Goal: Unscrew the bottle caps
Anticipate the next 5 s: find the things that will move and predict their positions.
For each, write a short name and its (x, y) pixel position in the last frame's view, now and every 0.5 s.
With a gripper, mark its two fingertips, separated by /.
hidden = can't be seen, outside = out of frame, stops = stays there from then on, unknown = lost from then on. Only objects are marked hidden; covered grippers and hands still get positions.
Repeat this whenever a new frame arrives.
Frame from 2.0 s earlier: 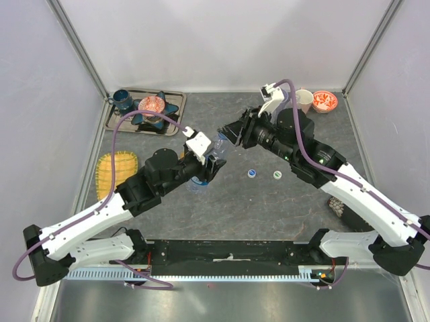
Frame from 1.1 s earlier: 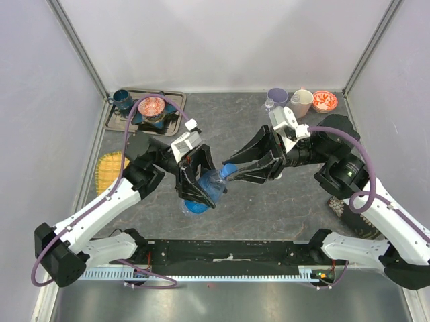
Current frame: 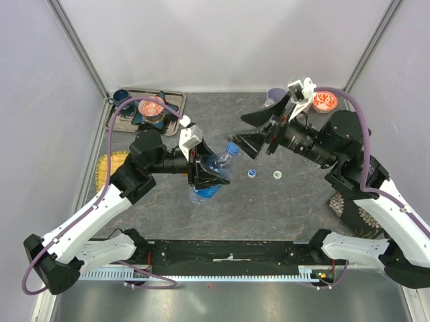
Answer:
clear bottle with blue label: (212, 174) (210, 161) (209, 155) (208, 155) (208, 155) (208, 159) (215, 182) (214, 190) (202, 188) (187, 182) (179, 183)
plain blue bottle cap: (232, 148) (226, 132) (222, 125) (221, 124) (221, 125) (222, 129) (234, 159) (236, 173) hidden hidden hidden
robot's left gripper: (229, 168)/(230, 181) (218, 143)/(228, 153) (213, 140)/(225, 150) (213, 140)/(225, 150) (213, 141)/(225, 150) (215, 144)/(226, 154) (234, 179)/(230, 196) (233, 196)/(222, 209) (236, 186)/(229, 199) (200, 167)/(206, 180) (188, 171)/(196, 183)
robot's right gripper: (228, 133)/(242, 116) (224, 118)/(244, 115) (217, 118)/(235, 116) (217, 116)/(231, 115) (218, 119)/(227, 118) (218, 123)/(225, 121) (227, 165)/(226, 154) (232, 183)/(228, 172) (239, 154)/(239, 144) (245, 162)/(252, 161) (234, 181)/(240, 180)

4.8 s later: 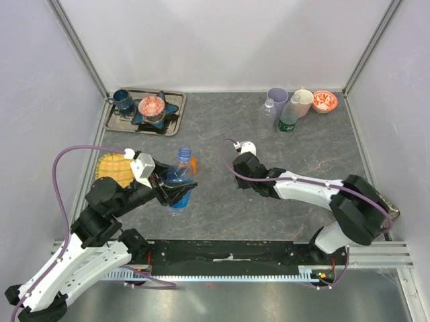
clear bottle with blue label: (179, 182) (179, 184) (178, 186) (184, 182) (197, 175) (204, 172) (209, 165) (233, 124) hidden (237, 103) (238, 106)
robot's left gripper: (190, 169)/(197, 181) (187, 173)/(194, 184) (187, 174)/(195, 185) (192, 172)/(200, 182) (211, 163)/(218, 174) (216, 159)/(222, 170) (206, 149)/(221, 166) (161, 145)/(183, 156) (163, 156)/(184, 169) (170, 159)/(190, 172) (173, 161)/(193, 175)
robot's right gripper: (238, 180)/(244, 178) (229, 177)/(235, 176) (223, 176)/(237, 174) (224, 121)/(244, 120) (211, 135)/(225, 126) (211, 144)/(218, 139) (215, 140)/(220, 137) (246, 103)/(254, 103) (234, 80)/(241, 80) (241, 81)/(247, 81) (240, 89)/(246, 89)

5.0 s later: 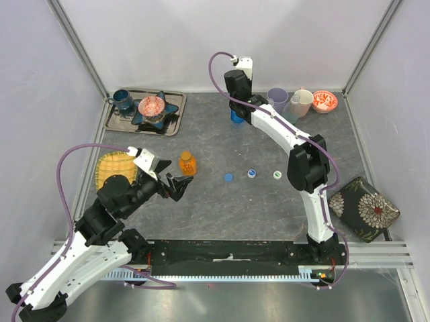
small orange juice bottle: (188, 164) (188, 164) (188, 164) (188, 164) (188, 164) (188, 164) (190, 164) (207, 153) (221, 156) (222, 168) (216, 164)
orange bottle cap: (185, 156) (185, 156) (185, 156) (185, 156) (185, 156) hidden hidden (228, 134) (233, 144) (234, 155) (229, 152)
robot's left gripper: (173, 161)/(193, 175) (176, 162)/(195, 176) (175, 163)/(194, 175) (165, 160)/(187, 169) (140, 167)/(163, 166) (137, 170)/(159, 170) (137, 171)/(160, 171) (148, 165)/(171, 167) (201, 138)/(215, 152) (223, 154)/(223, 175) (222, 161)/(220, 183)
robot's right gripper: (241, 89)/(247, 89) (238, 93)/(251, 93) (236, 90)/(253, 90) (228, 102)/(248, 102) (184, 164)/(202, 156) (179, 161)/(197, 153) (186, 160)/(195, 157) (205, 151)/(215, 148) (229, 153)/(237, 148) (224, 168)/(229, 160) (219, 166)/(224, 159)

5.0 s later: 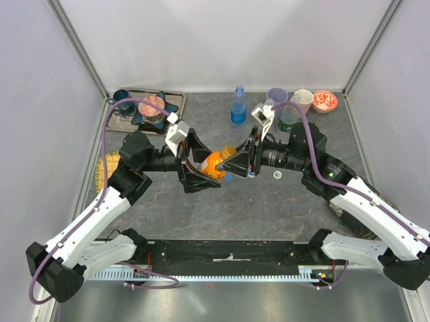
small orange juice bottle: (216, 164) (216, 158) (217, 153) (217, 148) (214, 146) (214, 151) (214, 161) (210, 153) (208, 146) (205, 140) (204, 139)
orange bottle cap: (228, 152) (227, 146) (226, 140) (224, 134) (222, 132) (221, 137) (224, 147) (220, 141) (217, 132) (213, 125) (212, 123)
robot's left gripper: (222, 162)/(221, 183) (223, 166)/(223, 180) (220, 152)/(228, 166) (217, 146)/(229, 160) (214, 144)/(226, 157) (212, 146)/(225, 159) (224, 166)/(225, 181) (221, 158)/(222, 174) (213, 143)/(224, 158) (206, 137)/(220, 150) (205, 137)/(219, 149)
robot's right gripper: (219, 165)/(223, 158) (218, 163)/(222, 156) (220, 131)/(236, 122) (218, 127)/(233, 125) (221, 127)/(229, 126) (218, 131)/(224, 128) (215, 147)/(218, 139) (216, 138)/(230, 122) (208, 124)/(224, 118) (208, 128)/(219, 125) (207, 125)/(222, 121)

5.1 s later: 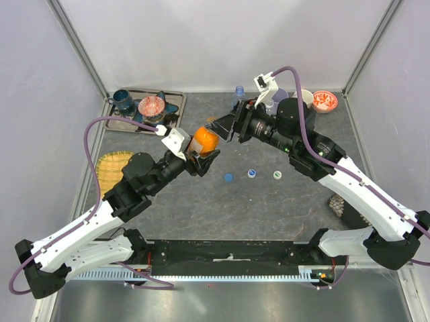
small orange juice bottle: (204, 140) (205, 140) (206, 143) (216, 165) (218, 180) (219, 170) (217, 149) (211, 139) (211, 139) (211, 141) (215, 160)
orange bottle cap: (212, 123) (212, 123) (214, 127) (227, 152) (229, 171) (229, 160) (224, 137) (216, 125) (216, 124) (216, 127) (224, 144)
robot's left gripper: (205, 137)/(219, 149) (205, 137)/(219, 149) (208, 141)/(221, 154) (230, 169)/(226, 188) (233, 189)/(219, 204) (234, 176)/(228, 193) (221, 149)/(231, 163) (209, 140)/(223, 152) (209, 141)/(223, 152) (209, 142)/(223, 154) (227, 162)/(228, 180)
robot's right gripper: (208, 124)/(221, 121) (210, 122)/(217, 120) (213, 128)/(218, 126) (223, 158)/(223, 148) (226, 178)/(222, 166) (222, 167)/(224, 142) (226, 121)/(241, 109) (215, 123)/(231, 118) (213, 123)/(225, 120) (212, 126)/(220, 123) (220, 148)/(223, 138)

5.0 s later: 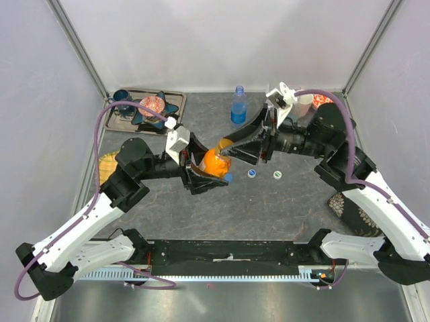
small orange juice bottle: (216, 161) (219, 178) (219, 180) (219, 179) (220, 176) (223, 172) (190, 163) (173, 165) (173, 168) (176, 167) (190, 164)
orange bottle cap: (225, 146) (230, 165) (231, 168) (231, 166) (232, 160) (237, 145) hidden hidden hidden (213, 190) (213, 190)
robot's left gripper: (228, 164)/(228, 182) (232, 185)/(221, 202) (231, 188)/(220, 204) (231, 187)/(221, 203) (231, 191)/(218, 206) (234, 179)/(227, 195) (198, 163)/(206, 177) (178, 164)/(190, 175) (178, 168)/(190, 178) (178, 168)/(190, 178) (195, 166)/(206, 178)
robot's right gripper: (221, 149)/(223, 140) (228, 172)/(225, 159) (229, 176)/(225, 163) (228, 173)/(225, 161) (230, 180)/(226, 166) (233, 149)/(235, 138) (231, 150)/(240, 147) (214, 186)/(221, 182) (208, 190)/(217, 186) (205, 173)/(224, 167) (205, 137)/(224, 130)

